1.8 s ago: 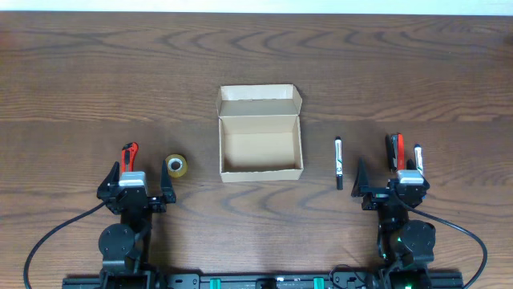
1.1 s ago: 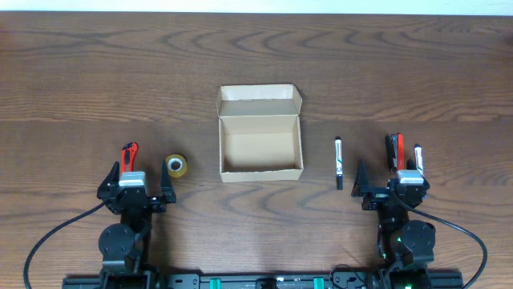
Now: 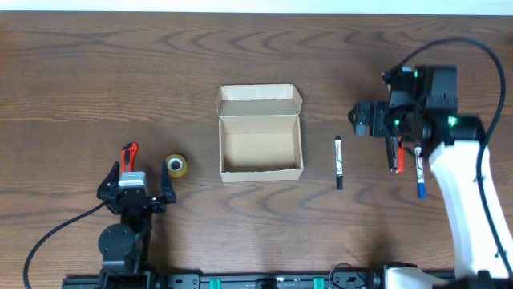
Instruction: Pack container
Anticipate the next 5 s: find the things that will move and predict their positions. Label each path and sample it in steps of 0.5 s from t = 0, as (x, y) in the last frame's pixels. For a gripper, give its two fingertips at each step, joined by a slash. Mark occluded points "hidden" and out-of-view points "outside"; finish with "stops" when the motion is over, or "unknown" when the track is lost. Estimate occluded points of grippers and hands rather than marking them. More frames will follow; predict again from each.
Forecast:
black-capped marker: (338, 163) (338, 163) (338, 163) (338, 163) (342, 163) (343, 157) hidden hidden (267, 140) (267, 152) (269, 162)
robot's right gripper: (351, 114)/(390, 115) (336, 142)/(375, 142) (331, 150)/(368, 152) (328, 170)/(364, 173) (340, 168)/(354, 169) (343, 164)/(343, 164) (340, 112)/(340, 112) (282, 131)/(282, 131) (273, 138)/(273, 138) (272, 154)/(272, 154) (274, 168)/(270, 146)

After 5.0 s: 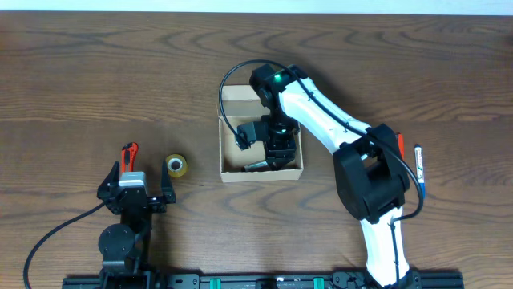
red and black stapler: (395, 153) (395, 153) (395, 153) (395, 153) (395, 153) (395, 153) (395, 153) (394, 153) (386, 152) (315, 96) (275, 137)
robot's right gripper: (274, 168)/(270, 146) (291, 120)/(315, 89) (399, 113)/(439, 119) (388, 134)/(427, 136) (379, 149)/(415, 151) (374, 152)/(410, 156) (373, 154)/(408, 158) (385, 154)/(397, 156) (381, 153)/(383, 153) (307, 103)/(309, 101) (273, 140)/(274, 137)

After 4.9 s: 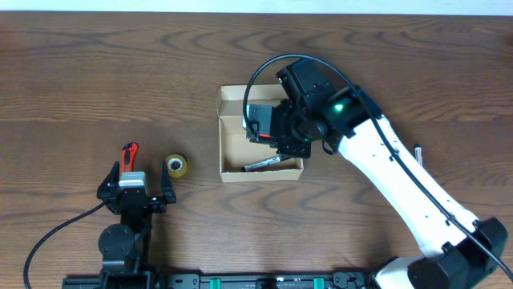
red and black stapler: (275, 135) (272, 148) (268, 158) stops
blue-capped marker: (419, 171) (419, 171) (419, 171) (419, 171) hidden hidden (419, 171) (419, 171) (419, 171) (416, 170) (401, 165)
robot's right gripper: (273, 139)/(273, 136) (269, 154)/(269, 152) (269, 163)/(268, 153) (266, 160)/(268, 144) (344, 73)/(385, 59) (452, 127)/(495, 144) (418, 152)/(457, 164) (408, 160)/(442, 168) (402, 163)/(434, 171) (413, 167)/(420, 168) (403, 160)/(403, 160)

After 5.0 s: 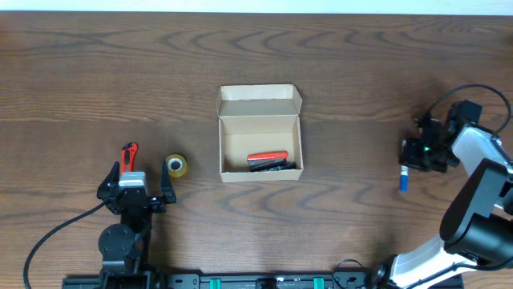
blue-capped marker: (404, 165) (355, 158) (306, 150) (267, 146) (267, 152) (267, 159) stops
robot's left gripper: (120, 163)/(163, 162) (120, 163)/(163, 162) (120, 163)/(163, 162) (120, 163)/(163, 162) (120, 163)/(163, 162) (120, 163)/(163, 162) (120, 163)/(163, 162) (115, 166)/(159, 162) (104, 127)/(151, 128) (102, 149)/(143, 147) (108, 163)/(143, 157)
robot's right gripper: (405, 161)/(405, 161) (353, 89)/(353, 89) (264, 134)/(264, 134) (262, 148)/(262, 148) (263, 158)/(263, 157) (261, 154)/(260, 135) (292, 116)/(311, 76) (355, 87)/(396, 67) (379, 88)/(421, 79) (386, 93)/(426, 88) (386, 93)/(426, 88)

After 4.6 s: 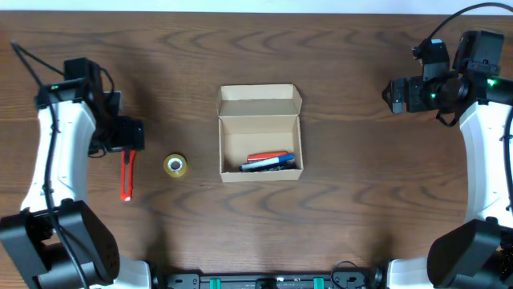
red utility knife: (127, 171) (127, 171) (127, 171) (127, 171) (127, 171) (127, 171) (134, 162) (173, 145) (222, 128) hidden (259, 153)
robot's left gripper: (100, 148)/(140, 146) (111, 164)/(144, 158) (103, 160)/(138, 155) (101, 164)/(137, 159) (110, 171)/(145, 167) (114, 172)/(139, 168) (128, 171)/(130, 171) (157, 118)/(160, 118) (254, 136)/(254, 139) (268, 131)/(268, 134) (261, 153)/(261, 156)

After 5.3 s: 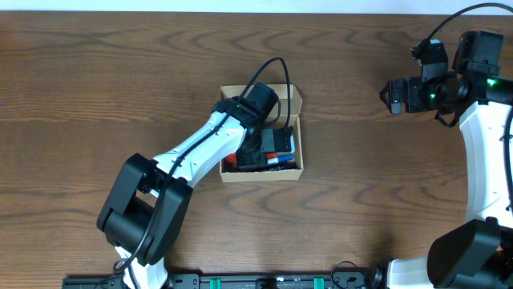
yellow tape roll: hidden hidden (176, 165) (176, 165) (176, 165) (177, 167) (171, 168) (198, 161) (233, 153) (269, 144) (261, 155)
robot's left gripper: (258, 146)/(259, 165) (251, 105)/(267, 140) (142, 93)/(185, 108) (134, 158)/(173, 159) (134, 171)/(171, 170) (138, 170)/(174, 169) (162, 170)/(163, 170) (170, 157)/(172, 157) (238, 122)/(238, 123) (270, 134)/(270, 135) (260, 145)/(261, 153)

